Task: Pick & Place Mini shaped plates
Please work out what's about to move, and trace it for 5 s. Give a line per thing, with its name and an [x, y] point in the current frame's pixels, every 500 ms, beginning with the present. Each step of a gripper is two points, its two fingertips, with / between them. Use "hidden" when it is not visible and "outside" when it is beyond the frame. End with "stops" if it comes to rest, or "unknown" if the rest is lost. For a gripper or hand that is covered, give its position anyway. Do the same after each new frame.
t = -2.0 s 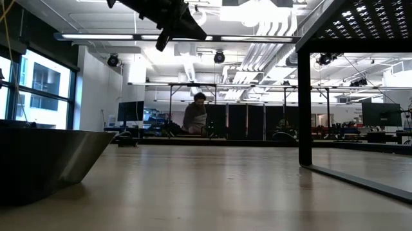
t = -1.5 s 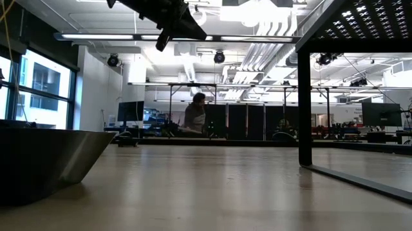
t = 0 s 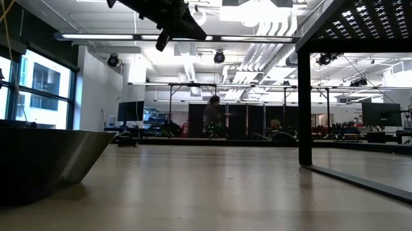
small dark rounded dish: hidden hidden hidden hidden hidden hidden hidden [138, 103] [181, 60] [210, 32] [215, 26]
robot's left gripper: [206, 39]/[206, 38] [203, 45]/[203, 45] [195, 59]/[195, 59] [173, 61]/[173, 61] [138, 94]/[138, 94] [90, 114]/[95, 113] [69, 145]/[79, 143] [109, 118]/[109, 118] [171, 54]/[171, 54] [202, 32]/[202, 32] [202, 32]/[202, 32]
robot's right gripper: outside outside outside outside outside outside outside outside [251, 22]/[252, 25] [227, 19]/[230, 24] [230, 20]/[231, 22]

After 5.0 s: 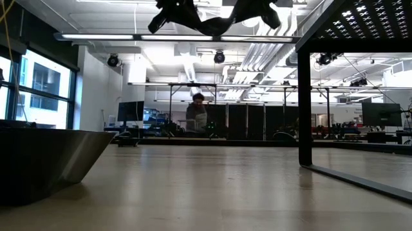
robot's left gripper: [202, 32]/[202, 32] [203, 31]/[203, 31] [200, 26]/[203, 22] [193, 11]/[193, 11] [188, 32]/[188, 32] [188, 32]/[188, 32] [182, 47]/[182, 47] [177, 56]/[177, 55] [165, 70]/[165, 70] [139, 106]/[140, 106] [119, 126]/[130, 126]
robot's right gripper: [230, 20]/[231, 22] [224, 18]/[227, 24] [230, 23]/[230, 23] [275, 0]/[275, 0] outside outside outside outside outside outside outside

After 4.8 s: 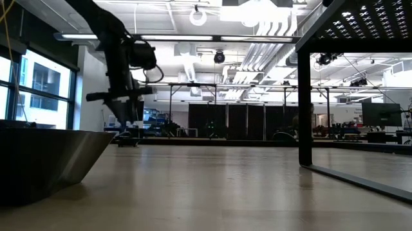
shallow dark shaped plate: [127, 142] [127, 142] [127, 142] [162, 111] [197, 80] [226, 53] [230, 48] [240, 37] [278, 7] hidden hidden
robot's left gripper: [124, 123]/[132, 122] [115, 138]/[123, 137] [118, 144]/[122, 144] [138, 121]/[138, 121] [195, 68]/[195, 68] [213, 61]/[214, 61] [218, 55]/[218, 55] [218, 53]/[219, 52] [207, 26]/[208, 24] [200, 46]/[201, 45] [200, 47]/[200, 45]
robot's right gripper: outside outside outside outside [286, 16]/[286, 16] [251, 24]/[253, 31] [235, 42]/[237, 47] [238, 45]/[238, 45] [278, 14]/[278, 15] outside outside

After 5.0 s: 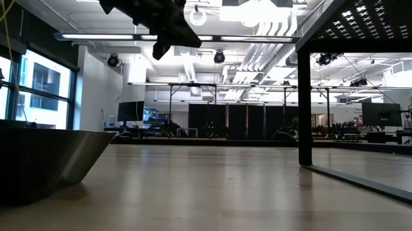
dark angular dish: [42, 163] [42, 163] [42, 163] [42, 163] [42, 163] [42, 163] [42, 163] [42, 163] [42, 163] [45, 161] [119, 87]
robot's left gripper: [200, 47]/[200, 45] [198, 49]/[198, 48] [197, 50]/[197, 49] [189, 59]/[189, 58] [168, 69]/[168, 69] [168, 69]/[168, 69] [160, 68]/[160, 68] [102, 80]/[101, 78] [72, 121]/[62, 109] [51, 156]/[42, 149] [114, 84]/[114, 84]
robot's right gripper: outside outside outside outside outside outside outside outside [337, 2]/[337, 2] [335, 0]/[335, 1] [330, 3]/[330, 4]

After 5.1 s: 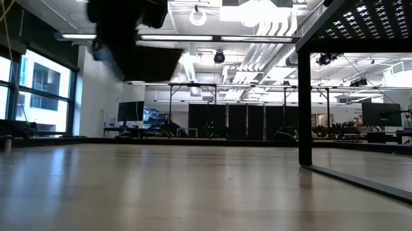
dark angular dish: [144, 63] [205, 50] [218, 46] [226, 30] hidden hidden hidden hidden hidden hidden hidden
robot's left gripper: [133, 71]/[134, 71] [198, 49]/[199, 49] [207, 48]/[207, 48] [208, 47]/[210, 45] [200, 17]/[201, 15] [194, 41]/[194, 40] [194, 41]/[194, 40] [194, 40]/[195, 40] [200, 34]/[200, 34] [193, 45]/[193, 45] [155, 56]/[155, 56]
robot's right gripper: [327, 5]/[327, 5] [278, 18]/[279, 24] [236, 32]/[240, 40] [237, 37]/[237, 38] [293, 10]/[293, 10] outside outside outside outside outside [287, 39]/[287, 39]

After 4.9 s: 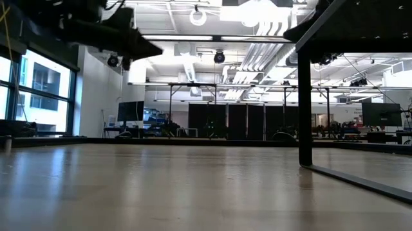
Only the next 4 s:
robot's left gripper: [164, 51]/[164, 51] [125, 71]/[125, 71] [114, 78]/[114, 78] stops
robot's right gripper: [283, 35]/[283, 35] [312, 56]/[312, 56] [313, 71]/[313, 71] stops

